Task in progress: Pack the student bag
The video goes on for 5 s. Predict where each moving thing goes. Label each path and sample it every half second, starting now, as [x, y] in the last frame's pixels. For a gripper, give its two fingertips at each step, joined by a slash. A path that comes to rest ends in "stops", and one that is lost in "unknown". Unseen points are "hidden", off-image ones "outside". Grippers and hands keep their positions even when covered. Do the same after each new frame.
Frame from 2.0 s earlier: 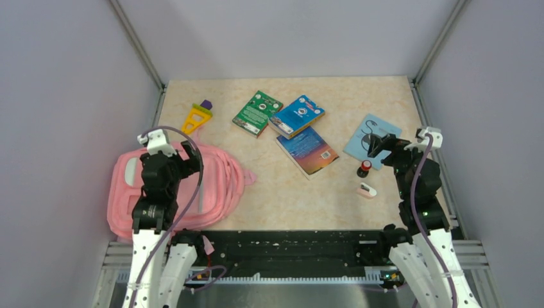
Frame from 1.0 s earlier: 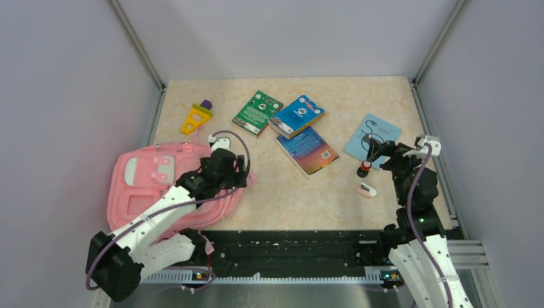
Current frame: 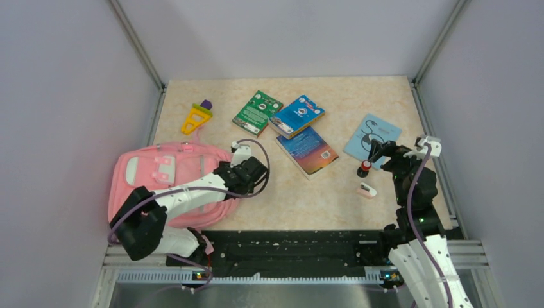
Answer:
pink backpack: [176, 191] [178, 189] [189, 180] [224, 157] [227, 165] [229, 173] [231, 182] [231, 185] [231, 184] [231, 180] [231, 176]
robot's left gripper: [225, 183]/[243, 184] [234, 182]/[234, 182] [242, 163]/[243, 163] [261, 134]/[261, 134] [260, 127]/[260, 127] [276, 181]/[276, 181] [264, 195]/[278, 211] [243, 161]/[267, 163] [217, 170]/[239, 163] [223, 152]/[245, 146] [226, 145]/[249, 145]
robot's right gripper: [375, 139]/[401, 145] [375, 139]/[401, 145] [366, 140]/[392, 143] [334, 133]/[354, 130] [296, 147]/[311, 135] [306, 135]/[328, 131] [291, 155]/[311, 152] [287, 176]/[303, 171] [285, 184]/[288, 183] [270, 202]/[270, 202] [277, 177]/[294, 165]

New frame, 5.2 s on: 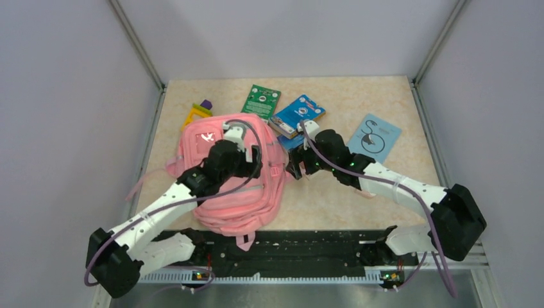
robot's left gripper: [238, 161]/[261, 164] [243, 178]/[267, 180] [241, 180]/[264, 181] [247, 183]/[261, 184] [252, 183]/[252, 183] [251, 180]/[251, 180] stops
robot's right gripper: [287, 168]/[302, 158] [286, 176]/[296, 166] [285, 179]/[293, 171] [284, 178]/[290, 173] [283, 178]/[287, 174] [279, 178]/[281, 175] stops

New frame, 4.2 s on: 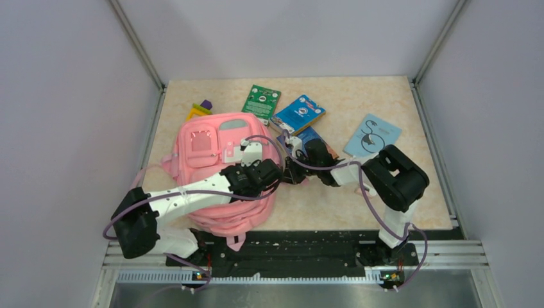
pink backpack: [227, 174] [227, 174] [227, 173] [228, 171] [231, 168] [236, 161] [240, 157] stops
bright blue book: [297, 117] [297, 117] [297, 117] [297, 117] [298, 116] [302, 112] [305, 109] stops
robot's left gripper: [249, 179]/[249, 179] [249, 179]/[249, 179] [248, 178]/[248, 178] [252, 175]/[252, 175] [256, 170]/[256, 170] [264, 162]/[264, 162] [267, 156]/[269, 156] [245, 162]/[266, 164] [242, 178]/[261, 184] [250, 179]/[251, 180] [264, 180]/[264, 180]
robot's right gripper: [279, 179]/[280, 178] [279, 178]/[279, 178] [280, 179]/[280, 179] [281, 186]/[281, 186] [281, 190]/[281, 190] [281, 198]/[281, 197] [282, 196]/[282, 196] [285, 195]/[285, 194] [285, 196]/[285, 195] [286, 196]/[286, 196] [295, 191]/[295, 191]

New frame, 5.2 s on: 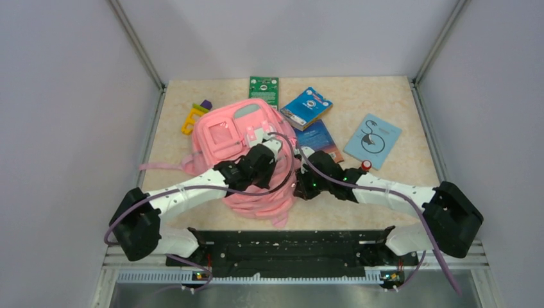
pink backpack: [244, 158] [246, 155] [250, 153] [252, 152] [252, 152] [253, 153] stops
robot's left gripper: [269, 179]/[269, 179] [273, 173]/[273, 173] [280, 164]/[280, 164] [277, 155]/[291, 157] [255, 162]/[275, 170] [256, 172]/[275, 183] [269, 179]/[269, 179] [271, 177]/[271, 177] [272, 174]/[272, 174] stops
robot's right gripper: [294, 194]/[295, 193] [290, 196]/[290, 196] [289, 199]/[289, 199] [290, 196]/[290, 196] [294, 191]/[294, 191] [297, 193]/[297, 193] [299, 194]/[299, 194] [297, 196]/[298, 196] [288, 208]/[288, 208] [270, 213]/[270, 213] [265, 212]/[286, 204]

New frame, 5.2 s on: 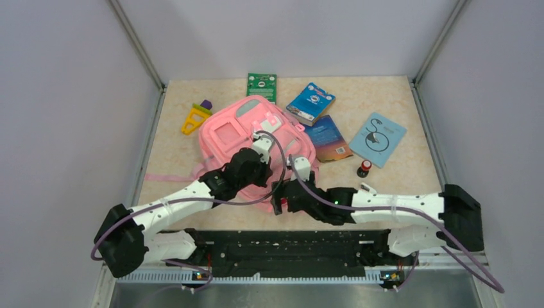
pink backpack: [257, 153] [255, 154] [255, 154] [255, 154] [255, 154] [255, 153] [254, 151] [254, 150] [261, 145] stops
robot's left gripper: [270, 171]/[270, 171] [258, 160]/[276, 169] [257, 201]/[274, 206] [259, 215]/[273, 216] [267, 213]/[275, 213] [269, 210]/[271, 210] [265, 210]/[265, 210] [262, 201]/[264, 201] [261, 194]/[262, 194] [248, 189]/[250, 189] [247, 186]/[248, 186]
robot's right gripper: [272, 200]/[296, 192] [305, 170]/[329, 169] [302, 180]/[322, 183] [300, 180]/[316, 185] [300, 181]/[316, 185] [296, 184]/[313, 189] [295, 185]/[305, 188] [300, 176]/[301, 176] [313, 163]/[314, 163] [320, 161]/[321, 161] [319, 161]/[320, 161]

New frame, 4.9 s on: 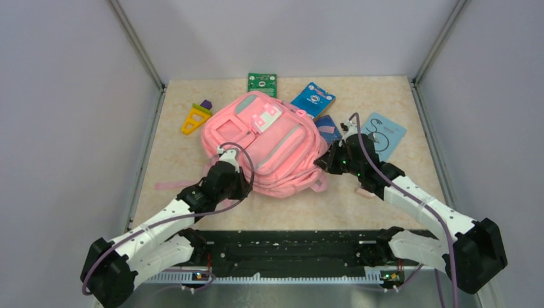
pink backpack: [264, 145] [264, 147] [264, 150] [264, 151] [266, 150] [269, 148] [273, 146] [275, 145] [278, 149] stops
robot's left gripper: [247, 187]/[249, 187] [245, 184]/[247, 184] [253, 190]/[254, 190] [260, 190]/[261, 190] [260, 189]/[261, 189] [253, 182]/[254, 183] [242, 181]/[244, 181] [238, 181]/[251, 181] [280, 168]/[294, 178] [310, 174]/[323, 186] [315, 180]/[323, 188]
robot's right gripper: [318, 161]/[319, 161] [317, 159]/[327, 160] [315, 180]/[332, 187] [298, 191]/[314, 198] [298, 185]/[309, 191] [315, 174]/[316, 174] [317, 175]/[318, 175] [318, 175]/[320, 176] [322, 170]/[341, 177] [349, 158]/[369, 169] [353, 159]/[373, 170]

